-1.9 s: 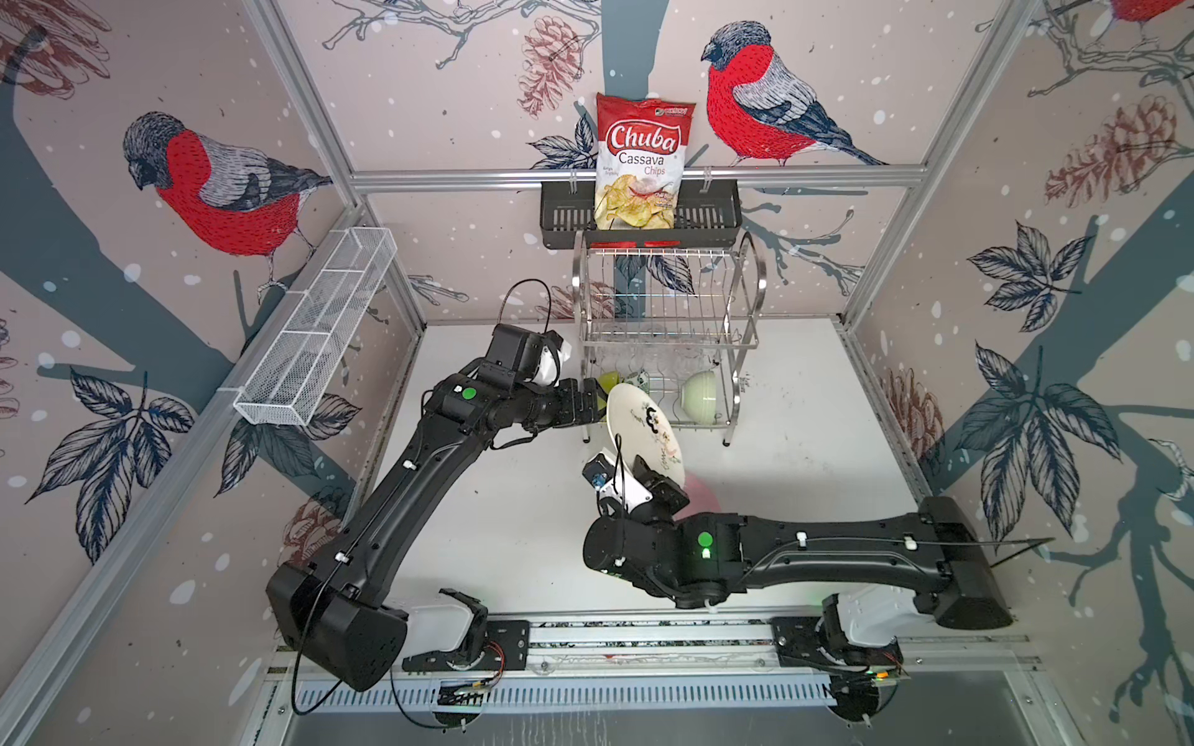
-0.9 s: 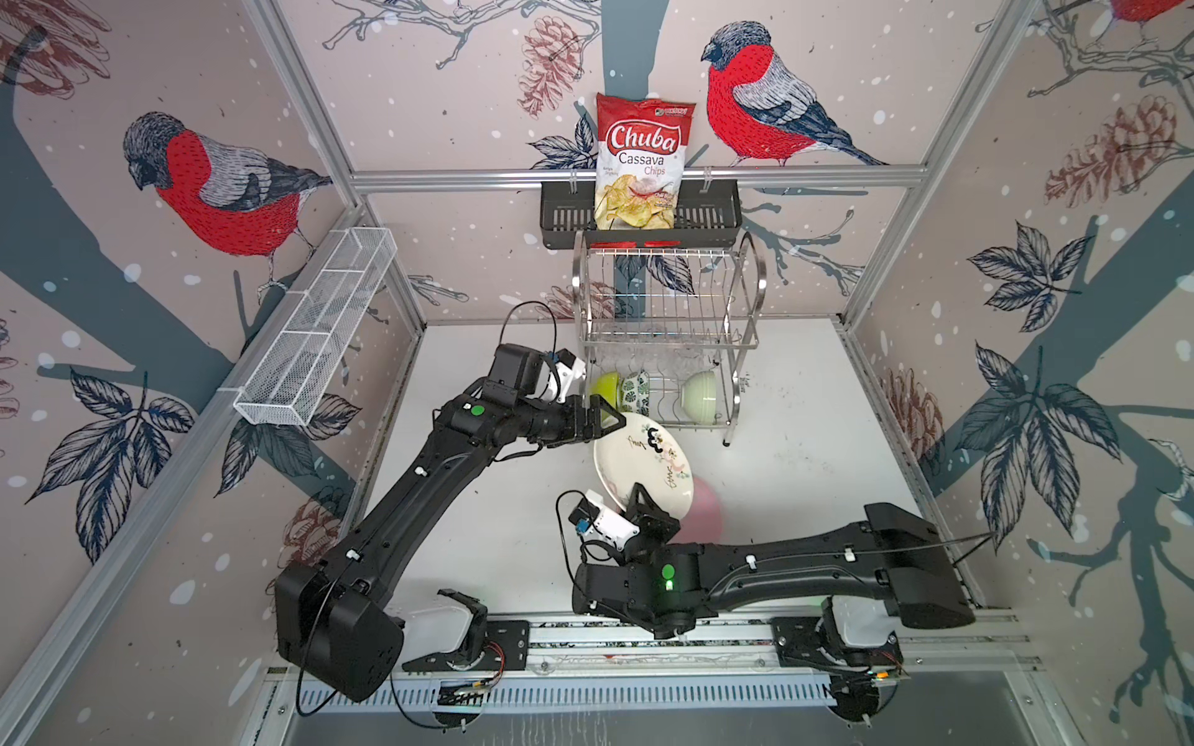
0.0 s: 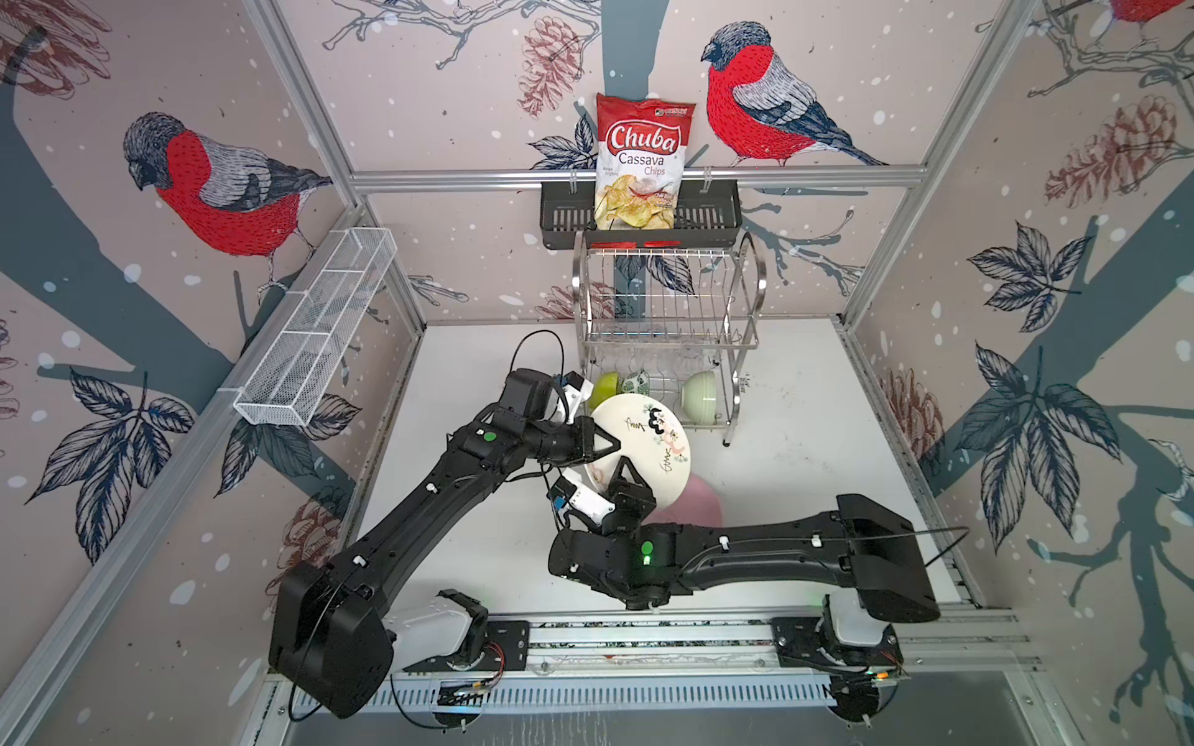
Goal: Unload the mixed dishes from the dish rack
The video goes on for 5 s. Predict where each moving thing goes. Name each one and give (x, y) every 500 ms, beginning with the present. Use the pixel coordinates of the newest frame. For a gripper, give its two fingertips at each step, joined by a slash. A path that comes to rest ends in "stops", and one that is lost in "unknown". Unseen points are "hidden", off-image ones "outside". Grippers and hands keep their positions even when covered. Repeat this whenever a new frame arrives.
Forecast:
cream floral plate: (636, 449) (636, 456) (638, 460) (644, 459) (654, 465) (665, 490) (672, 510) (679, 515) (680, 517) (677, 519) (670, 522)
robot's left gripper: (616, 447)/(620, 446) (616, 452)/(620, 451) (617, 453)/(622, 452) (623, 450)/(627, 449) (627, 456)/(631, 455) (650, 489)/(654, 488) (647, 512)/(659, 510) (643, 512)/(673, 509) (631, 486)/(665, 486) (621, 476)/(657, 477) (620, 479)/(656, 480)
robot's right gripper: (613, 472)/(625, 457) (577, 510)/(613, 469) (635, 465)/(668, 447) (687, 461)/(705, 464) (690, 458)/(692, 459) (711, 495)/(714, 496) (716, 511)/(718, 512) (726, 515)/(727, 517) (727, 516)/(729, 517) (720, 521)/(722, 522) (710, 519)/(726, 527)

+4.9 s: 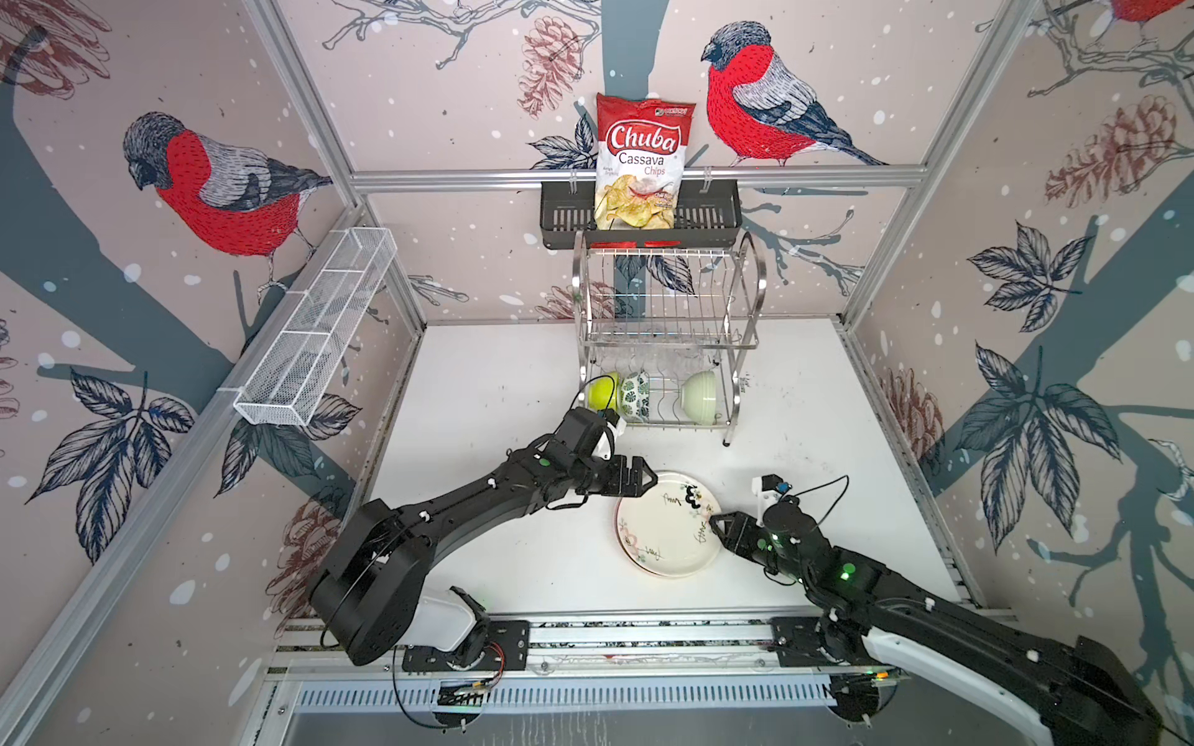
robot's left gripper: (620, 480)/(656, 480) (605, 462)/(642, 461) (570, 437)/(609, 433) (558, 420)/(593, 414) (568, 408)/(592, 403) (574, 390)/(586, 388) (579, 386)/(584, 385) stops
robot's right gripper: (711, 520)/(723, 525) (708, 500)/(736, 513) (709, 474)/(740, 485) (707, 448)/(732, 453) (703, 427)/(725, 431) (704, 412)/(725, 415) (704, 396)/(721, 398) (691, 396)/(706, 398) (684, 388)/(693, 389) (682, 381)/(685, 382) (671, 381)/(674, 382)

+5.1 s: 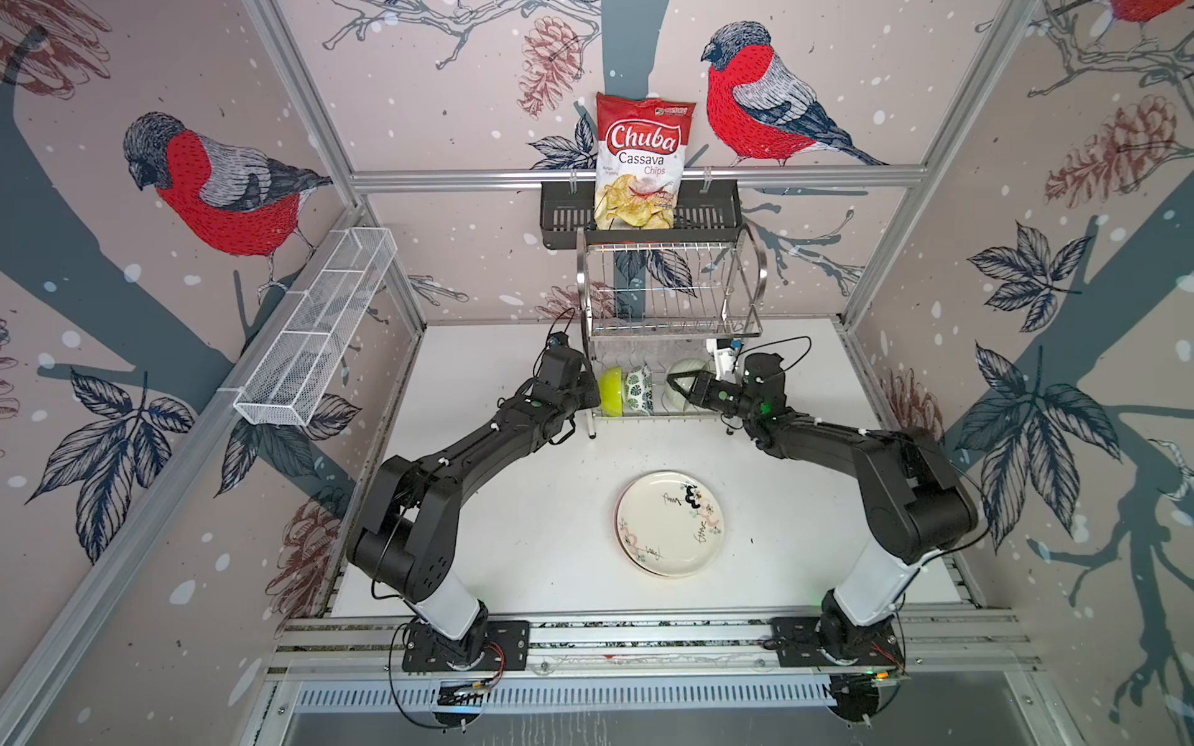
pale green bowl: (687, 382) (674, 386) (675, 413) (659, 448) (627, 487) (626, 483) (623, 475) (613, 478) (601, 488) (590, 498) (589, 501)
robot's left gripper: (586, 384)/(591, 383) (585, 390)/(590, 389) (575, 400)/(588, 397) (549, 421)/(582, 413) (577, 420)/(616, 418) (588, 456)/(626, 459) (599, 478)/(617, 481) (602, 477)/(606, 477) (586, 480)/(589, 480) (566, 506)/(570, 506) (567, 510)/(570, 510)
robot's right gripper: (667, 378)/(669, 379) (656, 382)/(659, 383) (662, 424)/(665, 424) (641, 463)/(646, 460) (607, 528)/(610, 521) (614, 524)/(615, 517) (609, 518)/(610, 511) (600, 517)/(606, 495) (584, 513)/(602, 477) (636, 468)/(659, 443) (653, 463)/(677, 443)

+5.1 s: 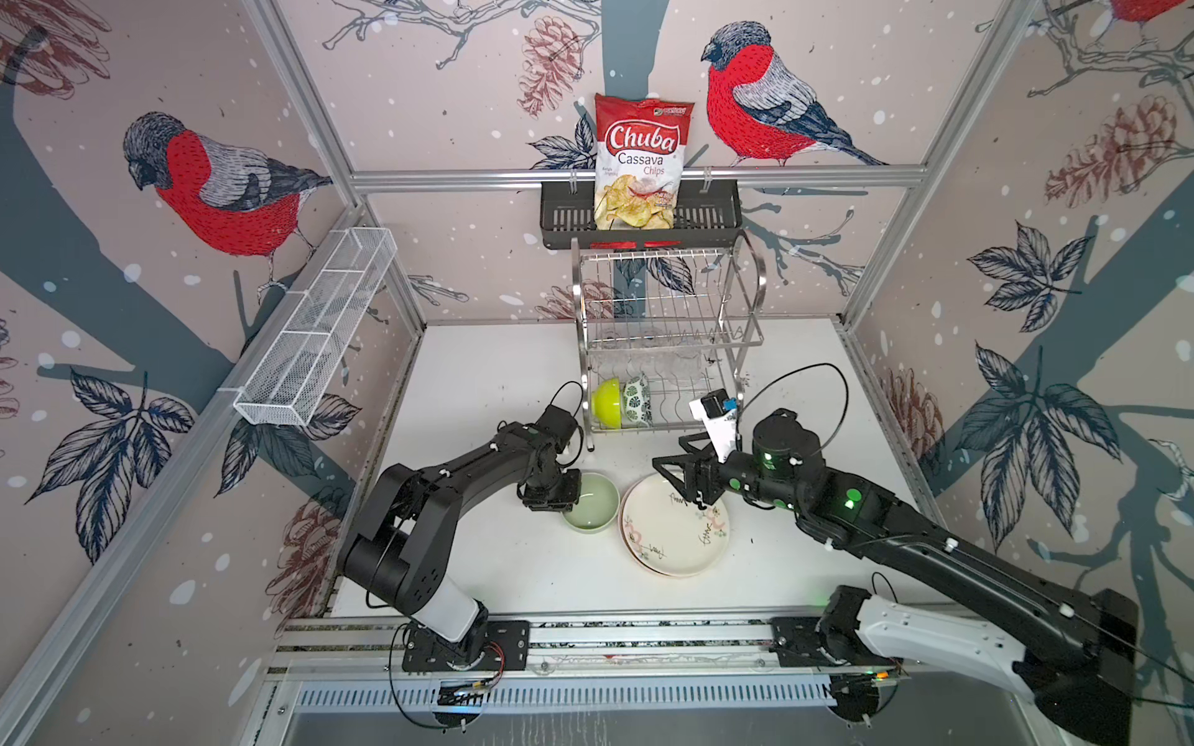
robot's left gripper: (567, 510)/(571, 510) (576, 507)/(580, 507) (578, 506)/(581, 506) (586, 506)/(590, 506) (578, 508)/(596, 508) (572, 492)/(598, 493) (560, 472)/(590, 470) (559, 428)/(589, 423) (570, 401)/(591, 396) stops
robot's right gripper: (653, 462)/(678, 442) (650, 461)/(676, 442) (645, 458)/(672, 440) (644, 460)/(670, 442) (645, 460)/(672, 443) (650, 462)/(677, 444) (656, 462)/(684, 446) (659, 430)/(684, 424) (638, 409)/(655, 405) (632, 393)/(645, 391) (631, 391)/(636, 391)

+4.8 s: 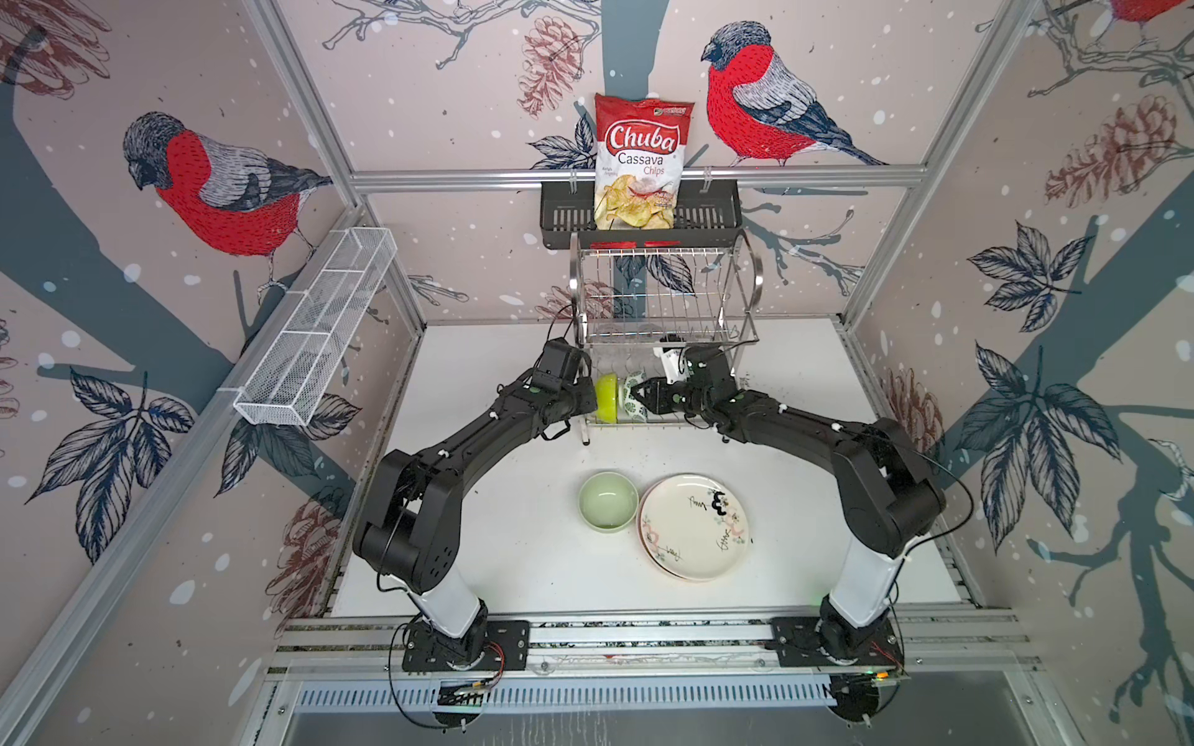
leaf-patterned bowl: (632, 397) (631, 396) (632, 394) (637, 395) (640, 397) (640, 393) (646, 390) (658, 402) (660, 408) (658, 415) (640, 441)
robot's left gripper: (578, 397)/(591, 395) (578, 399)/(590, 396) (577, 402)/(589, 399) (577, 405)/(589, 402) (580, 406)/(592, 404) (579, 406)/(591, 403) (578, 408)/(590, 405) (571, 403)/(585, 400) (562, 410)/(585, 405) (556, 408)/(582, 402) (550, 418)/(583, 411)
robot's right gripper: (633, 391)/(641, 390) (628, 391)/(630, 391) (635, 391)/(636, 391) (637, 388)/(638, 389) (641, 394)/(642, 394) (639, 389)/(640, 389) (648, 384)/(649, 385) (658, 396)/(659, 396) (663, 398)/(664, 398) (653, 417)/(655, 416) (637, 443)/(639, 442)

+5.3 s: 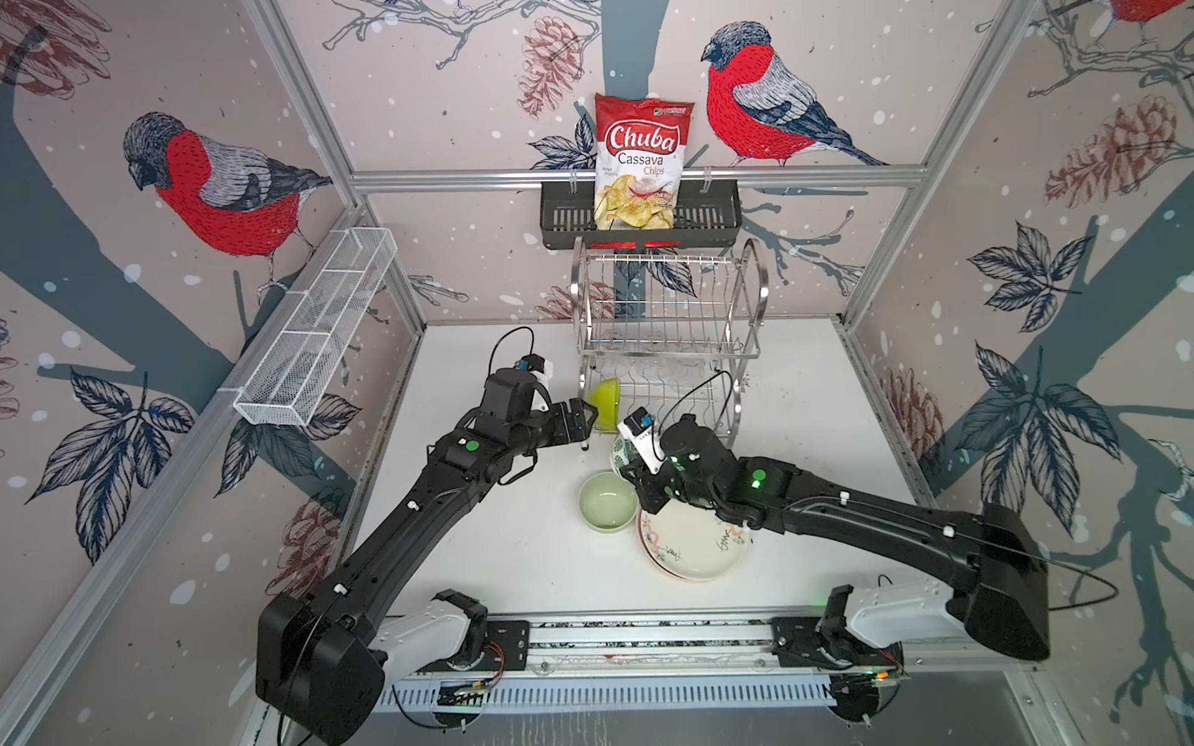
leaf-patterned bowl: (627, 459) hidden hidden (612, 470) (606, 470) hidden hidden hidden (601, 470) stops
robot's left gripper: (560, 418)/(596, 412) (563, 454)/(602, 450) (548, 440)/(586, 435) (547, 419)/(584, 411) (565, 424)/(603, 419) (571, 444)/(597, 441) (582, 451)/(585, 450) (581, 461)/(584, 461) (578, 473)/(581, 473) stops
robot's right gripper: (621, 471)/(624, 469) (617, 490)/(619, 487) (607, 493)/(610, 489) (606, 502)/(608, 498) (592, 503)/(594, 499) (589, 488)/(590, 484) (584, 486)/(586, 481) (566, 501)/(585, 462) (633, 428)/(663, 401) (646, 429)/(675, 408) (651, 431)/(680, 411)

